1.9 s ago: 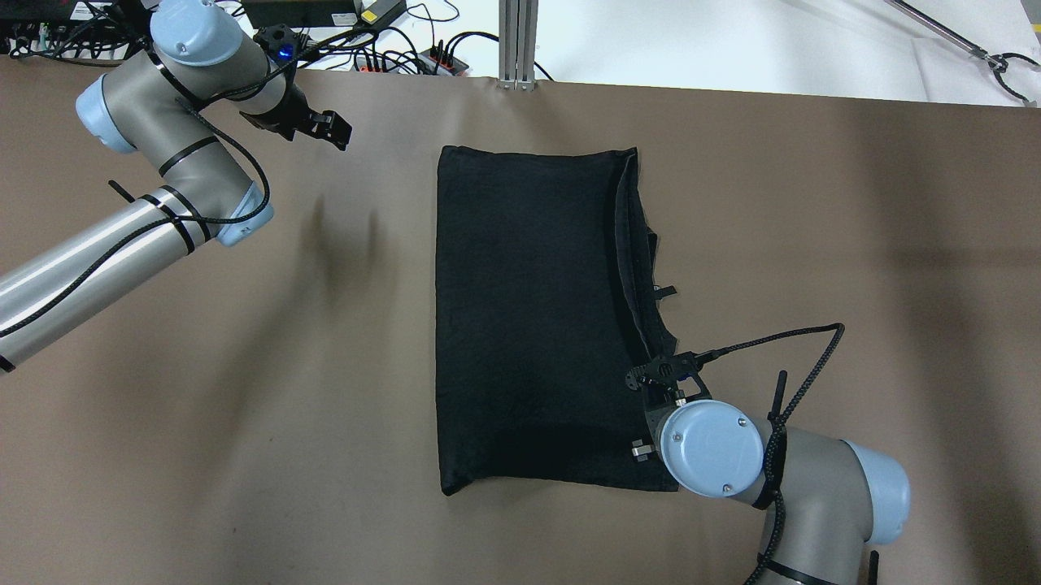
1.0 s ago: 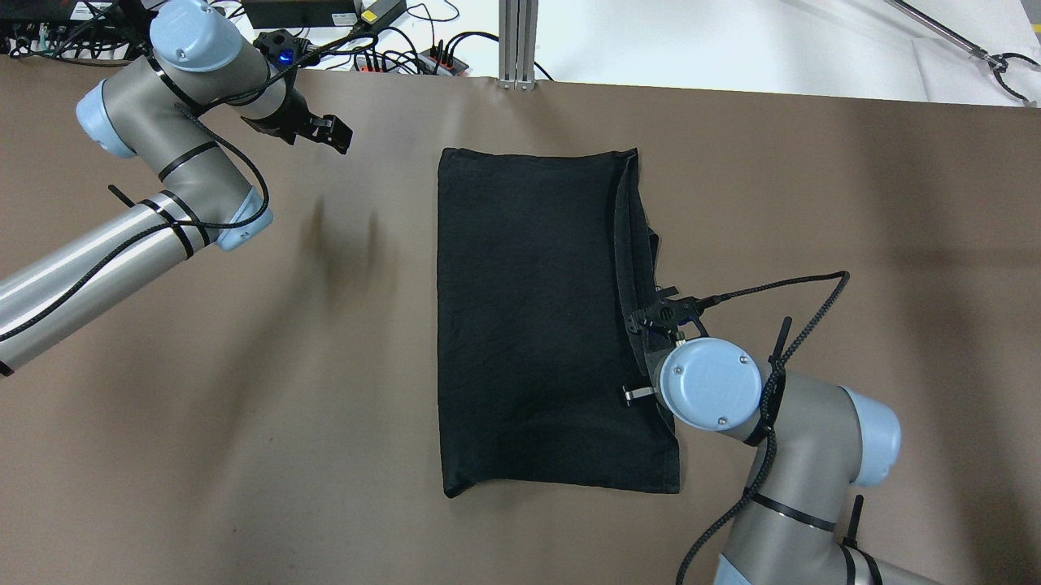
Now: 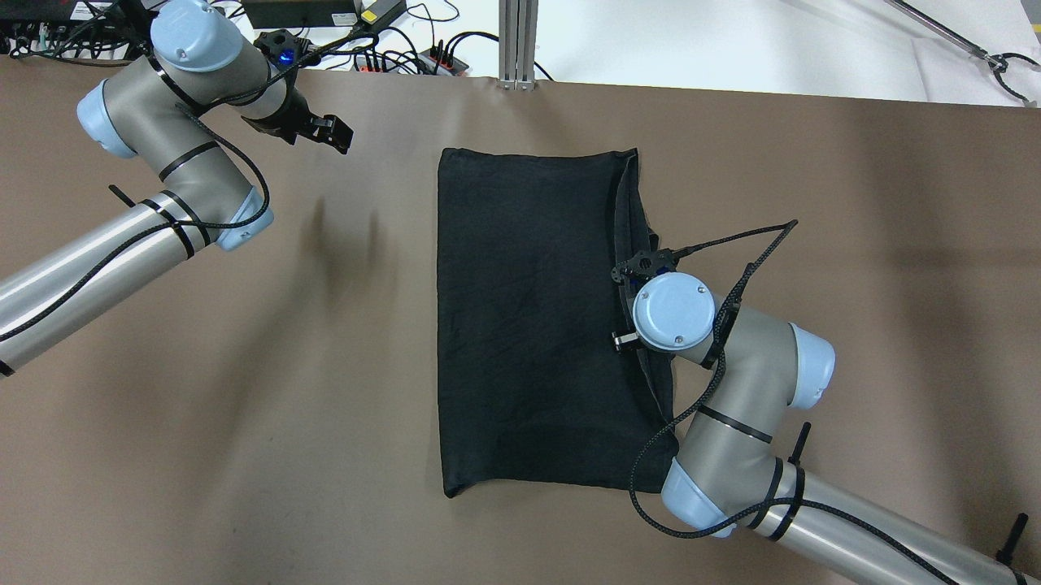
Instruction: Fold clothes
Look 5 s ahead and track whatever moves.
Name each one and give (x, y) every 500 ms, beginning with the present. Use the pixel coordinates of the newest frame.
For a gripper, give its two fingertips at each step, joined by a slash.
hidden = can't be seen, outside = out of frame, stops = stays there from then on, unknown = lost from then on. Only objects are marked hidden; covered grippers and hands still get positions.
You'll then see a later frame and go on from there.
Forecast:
robot's left gripper: (297, 142)/(345, 150) (298, 143)/(346, 151) (298, 143)/(346, 151) (300, 145)/(347, 154) (300, 146)/(347, 154) (297, 148)/(345, 157) (295, 152)/(343, 159) (325, 171)/(375, 168) (361, 237)/(410, 215) (390, 347)/(436, 314) (427, 450)/(474, 421)
robot's right gripper: (637, 336)/(689, 320) (694, 329)/(744, 309) (675, 315)/(725, 296) (621, 278)/(672, 265) (643, 251)/(693, 239) (682, 230)/(732, 218) (681, 234)/(733, 228) (655, 257)/(705, 277) (620, 276)/(654, 315) (623, 309)/(649, 355) (635, 320)/(660, 366)

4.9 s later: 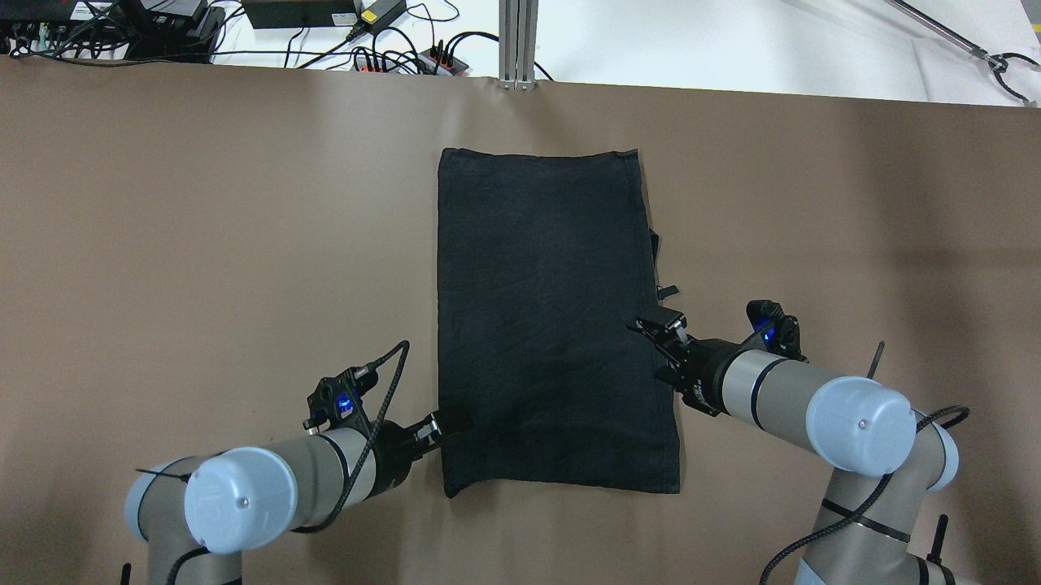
robot's left gripper: (421, 430)/(467, 400) (431, 477)/(478, 450) (441, 489)/(485, 464) (462, 479)/(473, 472) (468, 475)/(469, 474) (465, 470)/(467, 469) (464, 470)/(465, 469) (463, 470)/(465, 469) (464, 470)/(465, 469) (465, 468)/(466, 467) (477, 445)/(479, 444)
robot's right gripper: (634, 321)/(659, 366) (636, 319)/(662, 364) (637, 318)/(662, 364) (636, 320)/(661, 365) (639, 343)/(670, 384) (640, 386)/(678, 421) (624, 400)/(661, 432) (607, 398)/(639, 427) (611, 404)/(624, 416) (616, 407)/(621, 412) (604, 407)/(610, 412)

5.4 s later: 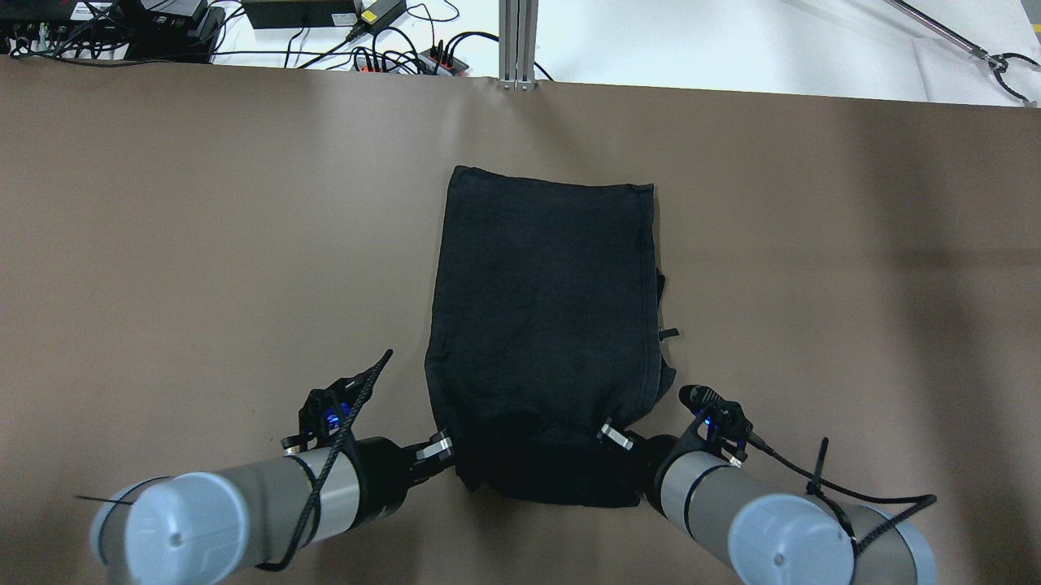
black garment with white logo: (550, 338) (555, 392) (558, 334) (561, 327) (563, 319) (564, 315) (564, 315) (564, 315) (566, 311) (570, 305) (571, 304)
robot's left gripper: (456, 458)/(458, 456) (437, 391)/(439, 390) (472, 246)/(474, 245) (480, 189)/(482, 188) (481, 181)/(484, 179) (463, 173)/(502, 158) (450, 178)/(503, 156) (449, 178)/(502, 157) stops
robot's right gripper: (611, 468)/(618, 473) (620, 443)/(628, 449) (634, 354)/(642, 359) (638, 308)/(645, 312) (639, 279)/(648, 283) (628, 230)/(675, 258) (589, 280)/(634, 304) (602, 314)/(611, 318) (635, 259)/(636, 259) (681, 202)/(682, 202) (669, 188)/(697, 194)

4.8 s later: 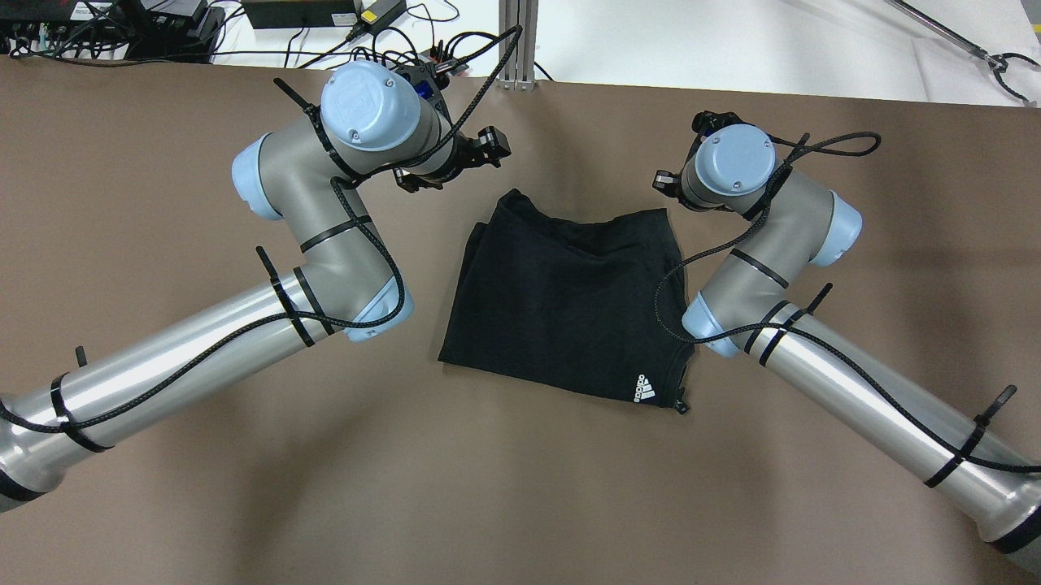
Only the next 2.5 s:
robot's left gripper: (444, 182)/(496, 161) (441, 182)/(493, 161) (321, 178)/(375, 167) (53, 121)/(119, 137) outside outside
robot's right gripper: (678, 192)/(691, 196) (675, 191)/(723, 196) (813, 224)/(869, 214) outside outside outside

